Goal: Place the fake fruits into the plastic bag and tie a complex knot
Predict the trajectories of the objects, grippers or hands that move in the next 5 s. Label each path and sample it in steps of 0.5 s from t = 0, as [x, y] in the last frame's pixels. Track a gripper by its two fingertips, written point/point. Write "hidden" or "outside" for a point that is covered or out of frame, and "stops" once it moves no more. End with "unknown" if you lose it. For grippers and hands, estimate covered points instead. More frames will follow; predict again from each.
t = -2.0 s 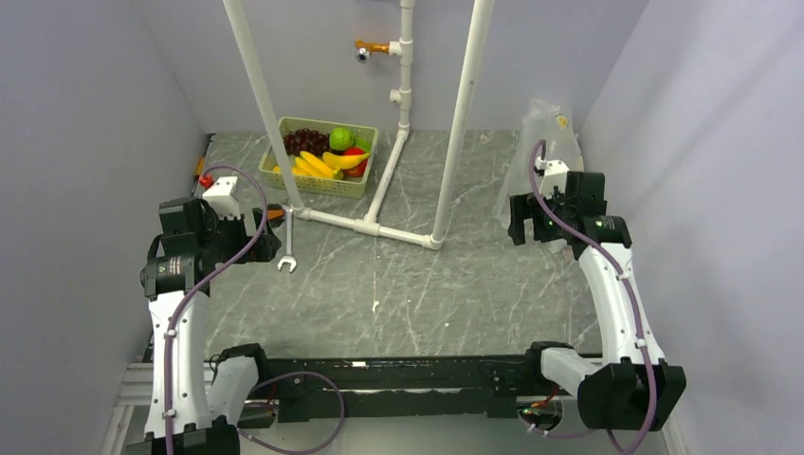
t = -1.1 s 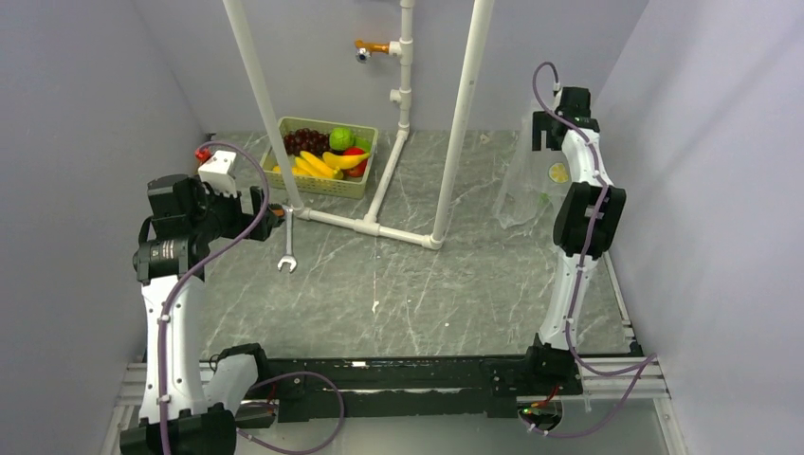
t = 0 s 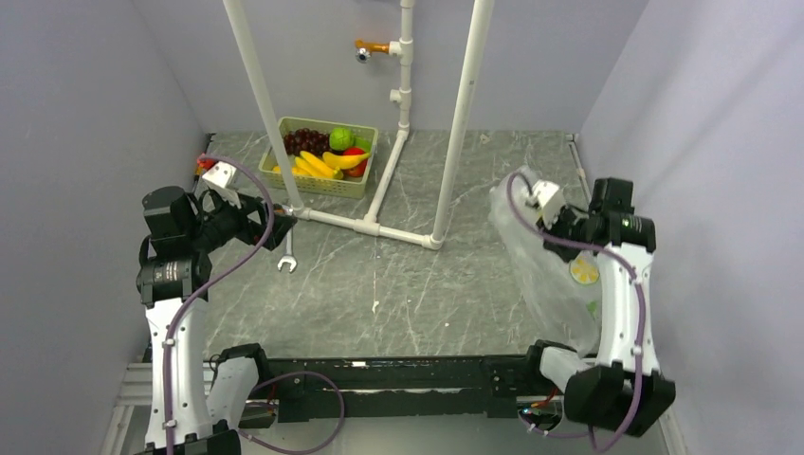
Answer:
clear printed plastic bag: [553, 266] [486, 273] [418, 294] [410, 294] [409, 271] [415, 267] [405, 260] [395, 264] [396, 263] [411, 235] [405, 233]
robot's left gripper: [264, 201]/[295, 217] [298, 242]/[315, 274] [333, 261]/[330, 308] [358, 292]/[358, 292] [352, 265]/[352, 265] [356, 258]/[356, 258] [341, 265]/[341, 265] [329, 282]/[329, 282] [337, 259]/[337, 259] [301, 219]/[317, 261] [343, 220]/[352, 254]
robot's right gripper: [545, 246]/[545, 245] [481, 278]/[481, 277] [415, 290]/[414, 289] [411, 299]/[400, 275] [428, 282]/[427, 230] [373, 260]/[377, 225] [417, 213]/[417, 212] [443, 211]/[447, 201] [408, 254]/[407, 213] [440, 213]/[440, 212] [435, 210]/[435, 209]

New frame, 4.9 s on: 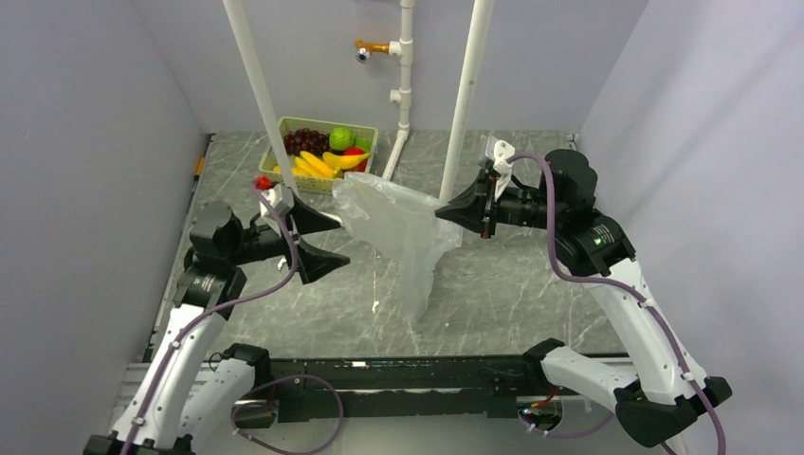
clear printed plastic bag: [404, 234] [408, 228] [409, 234] [404, 225] [387, 247] [377, 258] [373, 259] [370, 261] stops
robot's left gripper: [338, 223]/[348, 256] [331, 201]/[331, 201] [331, 228]/[331, 228] [339, 208]/[339, 208] [358, 218]/[358, 218] [304, 191]/[322, 236] [341, 248]/[342, 253] [319, 265]/[319, 265] [314, 278]/[314, 278] stops
robot's right gripper: [436, 211]/[436, 210] [457, 201]/[458, 201] [471, 208]/[471, 207] [449, 219]/[456, 169] [382, 214]/[386, 168] [421, 185]/[421, 184] [413, 188]/[414, 187] [448, 209]/[470, 176] [439, 274]/[463, 266] [410, 303]/[429, 295] [418, 313]/[429, 313]

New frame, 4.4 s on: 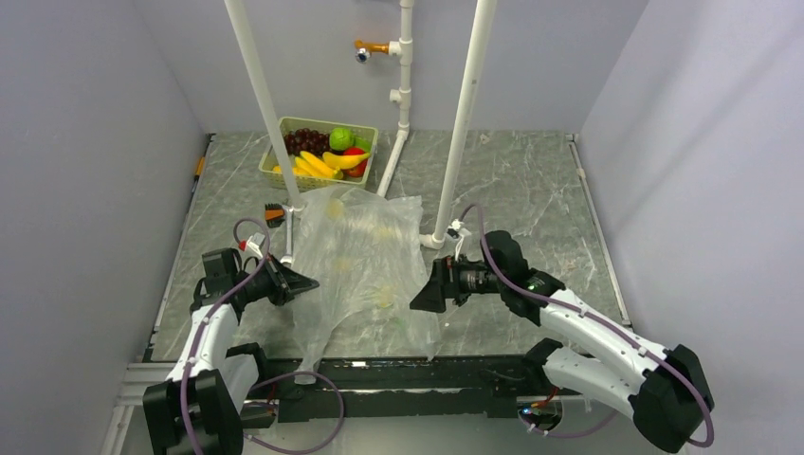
clear printed plastic bag: [362, 266] [366, 263] [371, 259] [378, 260] [394, 264] [396, 267] [398, 279] [399, 290] [391, 285] [390, 286] [400, 307]
robot's left gripper: [317, 283]/[317, 283] [317, 282]/[317, 282] [304, 261]/[304, 261] [290, 243]/[315, 269] [380, 261]/[384, 305] [404, 242]/[414, 277] [403, 227]/[403, 227] [409, 233]/[409, 233] [395, 217]/[395, 217] [399, 221]/[399, 221] [405, 248]/[405, 248]
robot's right gripper: [411, 302]/[428, 293] [413, 309]/[432, 307] [452, 268]/[453, 268] [452, 279]/[452, 279] [446, 278]/[447, 278] [445, 279]/[445, 279] [461, 251]/[483, 227] [466, 264]/[489, 228] [447, 275]/[466, 236] [413, 243]/[444, 209] [409, 252]/[434, 208]

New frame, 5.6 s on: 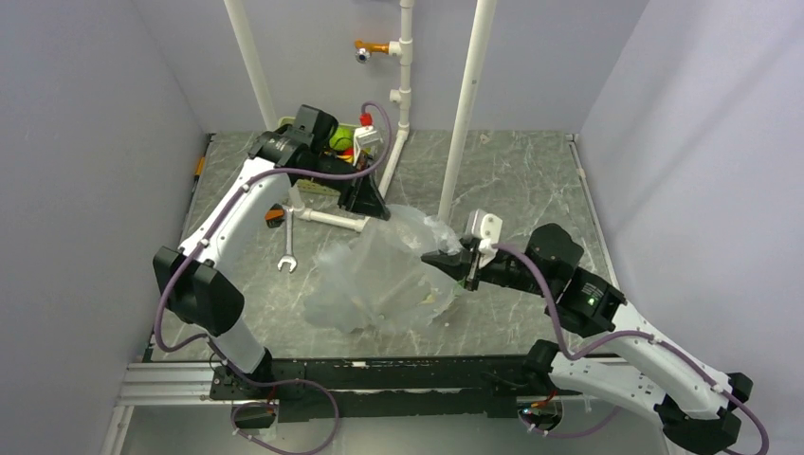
clear printed plastic bag: [386, 274] [389, 269] [391, 274] [393, 277] [396, 280] [396, 286] [396, 292] [389, 290] [399, 284] [407, 274] [407, 273]
robot's left gripper: [391, 216]/[391, 217] [369, 148]/[380, 192] [389, 261]/[385, 281] [341, 246]/[345, 282] [376, 270]/[372, 284] [394, 242]/[387, 287] [399, 189]/[410, 235] [401, 230]/[403, 261] [412, 229]/[412, 229] [422, 232]/[422, 232] [434, 199]/[426, 245]
robot's right gripper: [422, 255]/[422, 255] [444, 235]/[444, 235] [457, 225]/[458, 225] [475, 238]/[476, 237] [458, 256]/[484, 222] [466, 232]/[466, 231] [469, 233]/[470, 232] [475, 235]/[481, 226] [466, 264]/[483, 214] [446, 259]/[461, 215] [447, 229]/[447, 228]

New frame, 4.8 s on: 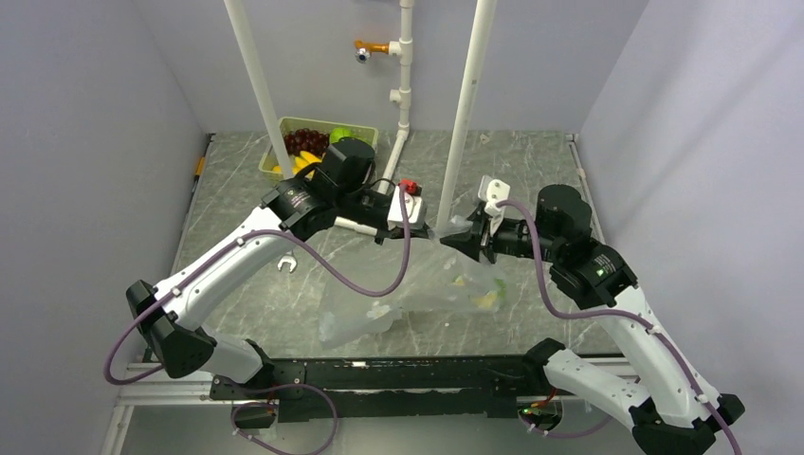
clear printed plastic bag: [402, 279] [414, 264] [426, 255] [438, 264] [446, 252] [447, 253] [441, 255] [440, 254] [438, 254] [434, 256] [430, 256]
yellow fake banana: hidden hidden [345, 161] [345, 161] hidden [345, 161] hidden hidden [369, 137] [390, 172] [429, 239]
robot's left gripper: [434, 236]/[434, 237] [416, 218]/[406, 260] [362, 322]/[356, 331] [408, 208]/[405, 262] [354, 138]/[376, 162] [348, 134]/[366, 156] [352, 143]/[365, 168] [359, 159]/[360, 162] [364, 112]/[368, 118] [402, 205]/[398, 217] [439, 246]/[436, 254]
robot's right gripper: [441, 239]/[443, 232] [459, 224]/[460, 224] [486, 226]/[487, 225] [494, 232]/[495, 231] [498, 240]/[499, 240] [508, 229]/[508, 229] [503, 216]/[504, 216] [504, 218]/[505, 217] [502, 218]/[502, 217] [497, 221]/[497, 221] [489, 223]/[490, 223]

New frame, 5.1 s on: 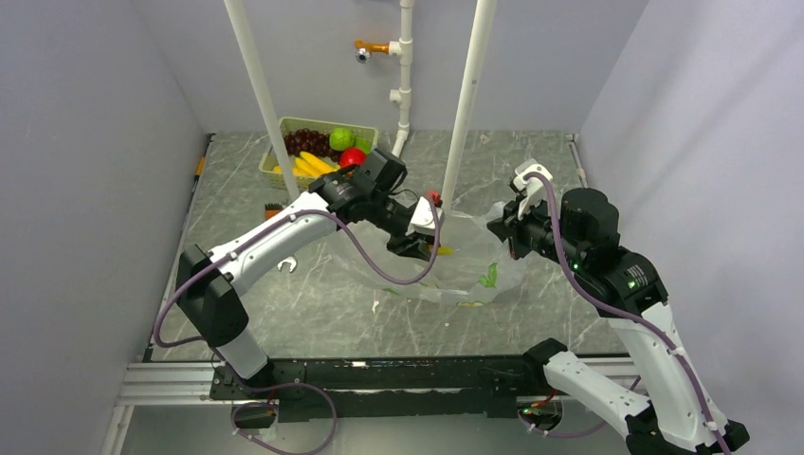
clear printed plastic bag: [430, 256] [431, 249] [432, 248] [433, 246] [436, 242] [438, 239] [436, 240] [435, 242] [435, 244] [437, 250] [441, 257]
yellow fake banana: [436, 250] [433, 271] [436, 273] stops
robot's left gripper: [439, 247]/[434, 260] [438, 195]/[433, 229] [366, 89]/[387, 116] [354, 119]/[375, 139] [334, 118]/[356, 135] [331, 127]/[355, 143] [332, 132]/[355, 144] [331, 136]/[348, 145] [349, 109]/[368, 121] [401, 137]/[405, 169] [452, 241]/[440, 265]

